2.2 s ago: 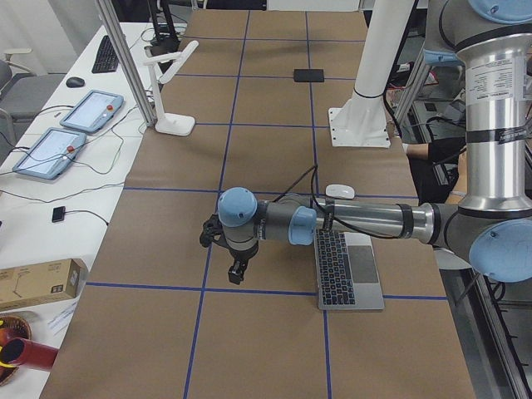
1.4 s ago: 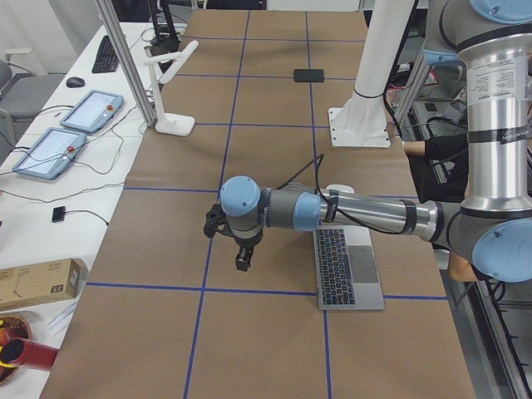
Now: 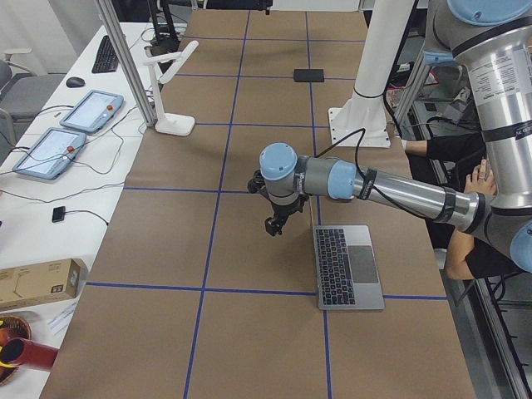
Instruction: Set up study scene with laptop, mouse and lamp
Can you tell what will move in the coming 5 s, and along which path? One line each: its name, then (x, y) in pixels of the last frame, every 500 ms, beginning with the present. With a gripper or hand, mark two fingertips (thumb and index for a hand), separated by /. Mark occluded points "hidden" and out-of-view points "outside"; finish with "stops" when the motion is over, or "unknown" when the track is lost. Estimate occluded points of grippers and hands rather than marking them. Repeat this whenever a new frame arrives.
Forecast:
grey open laptop: (346, 263) (346, 263) (346, 263) (346, 263) (346, 263) (346, 263) (345, 263) (345, 263) (344, 261) (344, 259) (333, 251)
robot's left gripper: (280, 232)/(299, 212) (296, 226)/(315, 206) (305, 223)/(325, 204) (306, 222)/(327, 206) (303, 222)/(325, 209) (303, 221)/(323, 210) (300, 220)/(317, 213) (298, 218)/(312, 213) (302, 215)/(305, 214) (302, 214)/(303, 213) (298, 213)/(299, 213)

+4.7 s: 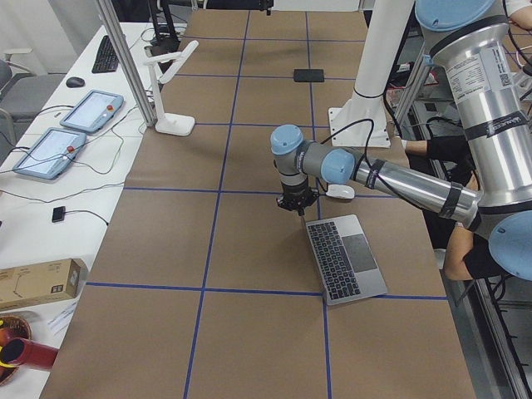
grey open laptop: (343, 258) (324, 245) (303, 228) (278, 205) (253, 181) (242, 169) (238, 162) (234, 156) (233, 153) (230, 154) (229, 155)
robot's left gripper: (300, 214)/(302, 214) (292, 208)/(293, 208) (264, 180)/(265, 179) (237, 147)/(239, 147) (222, 123)/(223, 123) (229, 109)/(230, 109) (221, 105)/(222, 106) (217, 107)/(218, 107) (219, 106)/(220, 107) (219, 106)/(221, 107) (217, 97)/(231, 101)
robot's right gripper: (269, 14)/(263, 9) (268, 13)/(262, 9) (264, 13)/(259, 8) (260, 13)/(256, 8) stops

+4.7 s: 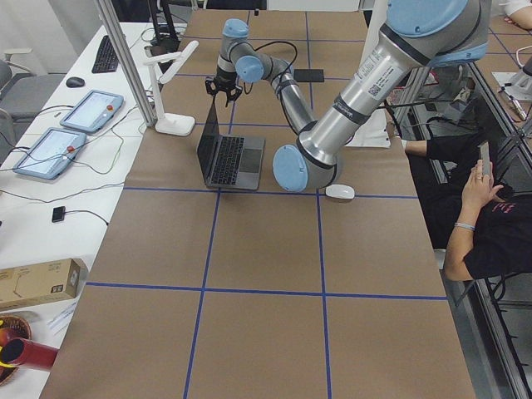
hand on the left: (472, 170)/(480, 160) (468, 172)/(475, 163) (463, 174)/(469, 166) outside outside outside outside (466, 171)/(474, 164) stops
robot's left gripper: (216, 104)/(224, 106) (226, 99)/(245, 102) (255, 131)/(274, 121) (274, 157)/(281, 139) (299, 185)/(301, 167) (322, 199)/(322, 179) (333, 202)/(333, 184) (341, 199)/(341, 181) (341, 196)/(342, 179) (340, 199)/(343, 182) (340, 199)/(342, 183)
robot's right gripper: (257, 14)/(255, 7) (259, 23)/(258, 17) (266, 39)/(266, 34) (284, 56)/(283, 49) (294, 58)/(291, 53) (297, 63)/(293, 57) (299, 67)/(295, 61) stops

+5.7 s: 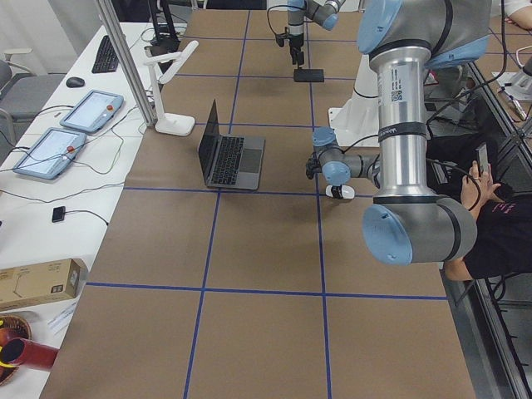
white computer mouse: (340, 192) (340, 191) (339, 189) (331, 179) (323, 172) (318, 169) (314, 167) stops
robot's left gripper: (340, 198)/(342, 184) (341, 197)/(342, 185) (340, 195)/(342, 183) (332, 185)/(334, 173) (324, 178)/(325, 166) (317, 176)/(318, 164) (315, 175)/(316, 162) stops
robot's right gripper: (300, 70)/(296, 63) (301, 70)/(296, 64) (300, 70)/(295, 63) (300, 64)/(295, 57) (301, 62)/(298, 54) (305, 66)/(303, 59) (310, 70)/(307, 63) (313, 71)/(310, 64) (317, 72)/(314, 66) stops

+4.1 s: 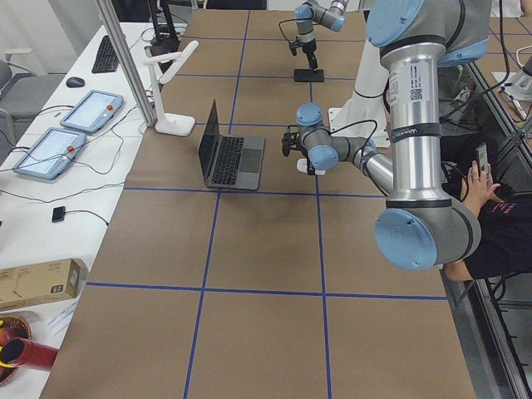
black mouse pad: (308, 76) (308, 76) (308, 76) (308, 76) (308, 76) (308, 76) (306, 75) (303, 75) (291, 71) (279, 66) (274, 59)
robot's right gripper: (317, 72)/(314, 66) (318, 72)/(315, 68) (319, 71)/(316, 65) (321, 71)/(318, 66) (321, 71)/(319, 67) (319, 69)/(318, 68) (316, 68)/(316, 67) (313, 66)/(313, 65) (305, 62)/(305, 61) (284, 55)/(284, 54) (274, 46)/(274, 45)

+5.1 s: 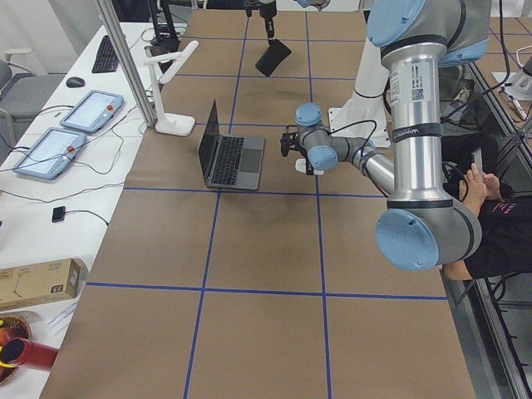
white computer mouse: (309, 167) (309, 166) (309, 166) (306, 162) (302, 157) (298, 151) (286, 135) (272, 118) (263, 108) (261, 104) (259, 101)
black mouse pad: (273, 57) (266, 53) (259, 48) (256, 57) (255, 76) (255, 95) (254, 103) stops
robot's left gripper: (311, 174)/(312, 161) (311, 174)/(312, 162) (310, 174)/(311, 161) (310, 173)/(311, 160) (309, 173)/(311, 160) (302, 163)/(304, 151) (286, 142)/(287, 130) (273, 125)/(274, 114) (263, 113)/(264, 102) (259, 104)/(259, 94) (258, 102)/(258, 93)
robot's right gripper: (271, 44)/(271, 43) (260, 41)/(260, 40) (255, 31)/(255, 30) (253, 30)/(253, 28) (252, 30)/(252, 22) (252, 30)/(250, 21) (248, 28)/(245, 19) (242, 29)/(239, 20) (238, 25)/(234, 17) (236, 22)/(233, 14) (236, 21)/(233, 13)

